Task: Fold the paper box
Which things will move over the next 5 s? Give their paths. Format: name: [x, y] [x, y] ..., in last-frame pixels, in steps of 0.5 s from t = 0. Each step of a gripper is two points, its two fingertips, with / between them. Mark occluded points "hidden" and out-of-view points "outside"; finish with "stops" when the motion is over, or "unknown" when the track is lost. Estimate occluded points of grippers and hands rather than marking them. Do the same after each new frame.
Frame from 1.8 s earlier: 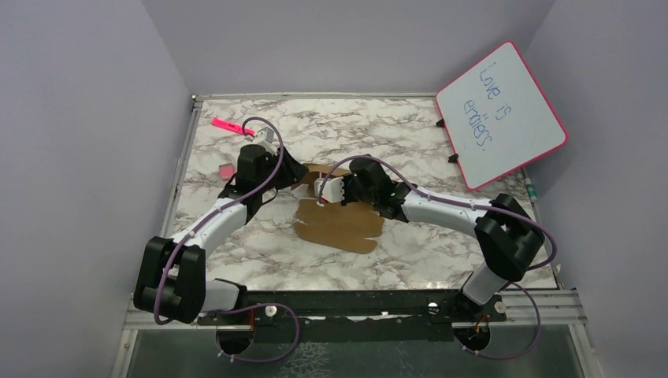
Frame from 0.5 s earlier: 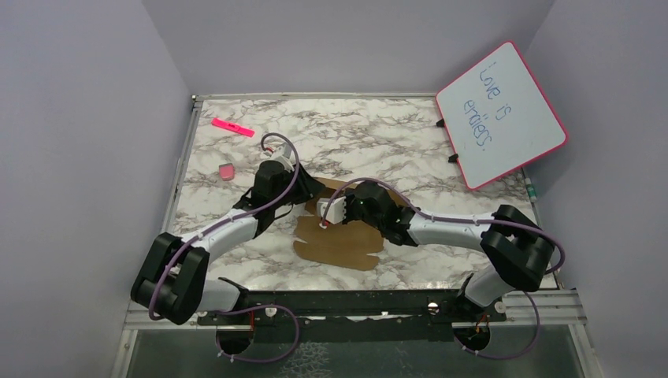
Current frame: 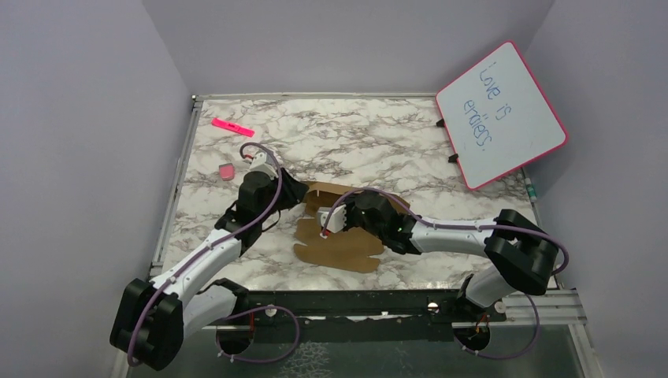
robot's left gripper: [300, 188]/[307, 185] [291, 201]/[301, 199] [292, 190]/[302, 188] [301, 182]/[305, 180] [304, 195]/[307, 194] [307, 196]/[311, 194] [289, 188]/[298, 186] [276, 198]/[289, 194] [286, 197]/[288, 196] [297, 201]/[297, 201] [311, 211]/[312, 211]

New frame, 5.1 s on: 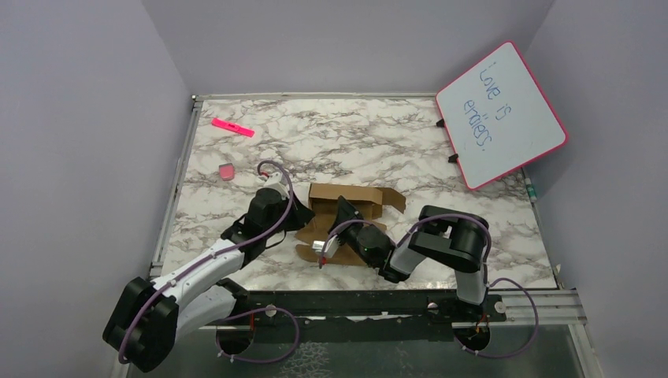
brown cardboard box: [343, 221] [342, 221] [341, 220] [341, 220] [342, 220] [342, 220] [341, 220] [341, 220] [341, 218] [342, 212] [343, 206]
robot's left gripper: [314, 213]/[314, 212] [310, 214]/[316, 214] [289, 192]/[301, 190] [277, 208]/[296, 205] [281, 200]/[304, 200] [291, 198]/[310, 201] [299, 197]/[315, 201] [304, 198]/[315, 201] [306, 192]/[315, 193] [308, 186]/[316, 186] [314, 188]/[315, 188]

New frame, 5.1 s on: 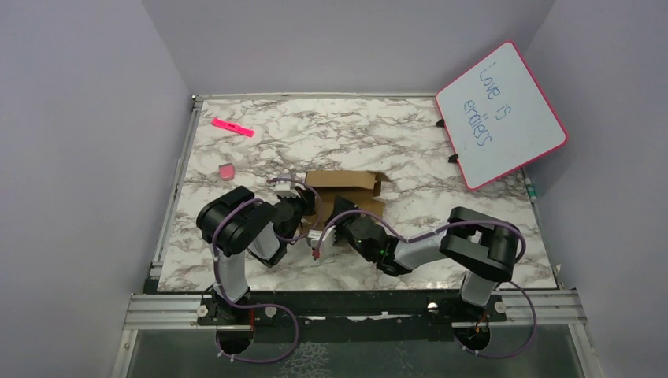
brown cardboard box: [343, 205] [343, 201] [340, 207] [339, 213] [338, 214] [337, 216] [335, 216] stops
robot's left gripper: [313, 187]/[313, 187] [313, 178]/[313, 178] [308, 191]/[308, 191] [306, 196]/[306, 196] [306, 199]/[306, 199] [306, 199]/[306, 199] [300, 196]/[301, 196] [294, 192]/[302, 190] [300, 185]/[303, 185] [296, 189]/[301, 187] [288, 198]/[307, 193]
robot's right gripper: [334, 199]/[334, 196] [338, 195]/[344, 183] [344, 199]/[366, 191] [348, 193]/[362, 202] [353, 179]/[358, 190] [356, 183]/[357, 186] [352, 190]/[352, 190] [352, 193]/[352, 193] stops

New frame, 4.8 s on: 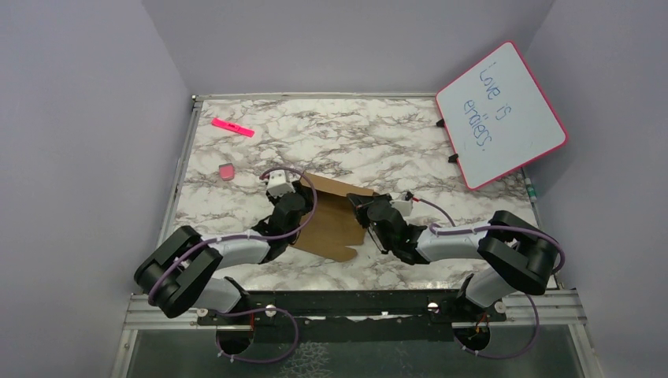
robot's left gripper: [293, 193]/[306, 189] [281, 199]/[307, 193] [275, 191]/[299, 183] [279, 185]/[302, 177] [289, 181]/[310, 174] [298, 181]/[314, 177] [297, 190]/[311, 186] [294, 194]/[308, 190] [281, 191]/[301, 185] [307, 205]/[331, 207] [331, 209]/[355, 217]
robot's right gripper: [350, 194]/[350, 195] [349, 192]/[355, 203] [353, 206]/[372, 211] [352, 192]/[374, 192] [357, 191]/[375, 192] [356, 196]/[371, 199] [349, 191]/[361, 194] [341, 191]/[350, 192] [348, 190]/[364, 188] [377, 186]/[396, 184] [378, 188]/[382, 187]

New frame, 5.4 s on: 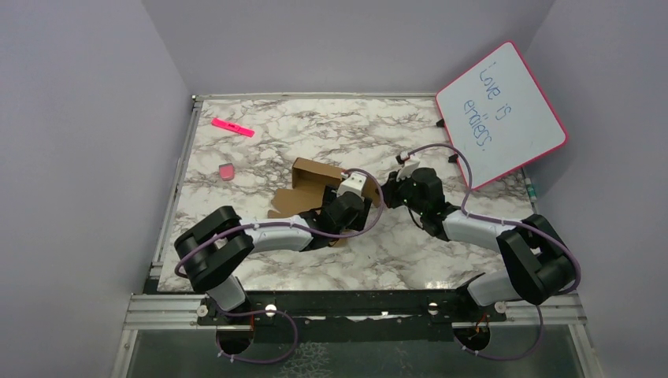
brown cardboard box: [322, 199] [322, 197] [319, 198] [317, 199] [317, 198] [314, 200] [314, 200] [315, 202] [313, 202] [308, 201] [303, 199]
robot's left gripper: [338, 204]/[361, 212] [337, 194]/[357, 201] [328, 191]/[344, 196] [334, 196]/[355, 206] [331, 191]/[344, 196] [328, 198]/[341, 202] [329, 199]/[342, 202] stops
robot's right gripper: [377, 189]/[377, 189] [376, 191]/[376, 191] [375, 191]/[375, 191] [374, 192]/[374, 192] [373, 193]/[373, 193] [369, 196]/[372, 194] [373, 185]/[380, 181] [367, 199]/[372, 196] [355, 204]/[358, 200] stops

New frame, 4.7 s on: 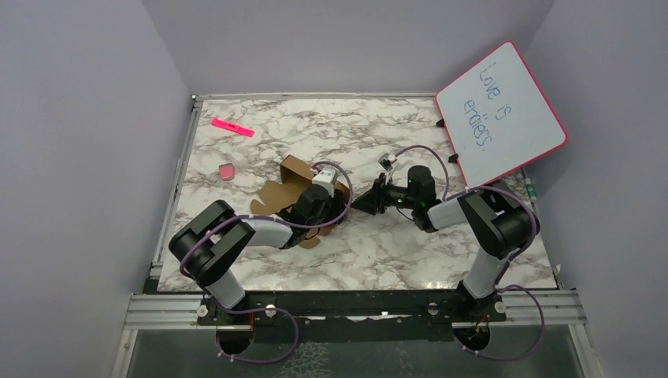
robot's left gripper: [333, 204]/[345, 207] [324, 201]/[342, 204] [301, 217]/[314, 217] [309, 218]/[321, 218] [305, 220]/[320, 220] [310, 205]/[332, 207] [319, 198]/[341, 203] [322, 193]/[335, 196] [320, 198]/[330, 199] stops
robot's right gripper: [351, 205]/[354, 201] [350, 205]/[354, 201] [349, 206]/[352, 201] [340, 205]/[343, 198] [352, 184]/[360, 177] [352, 188]/[360, 184] [357, 186]/[359, 186] [363, 190]/[363, 189] [363, 192]/[364, 192] [359, 196]/[364, 192] [360, 186]/[366, 182]

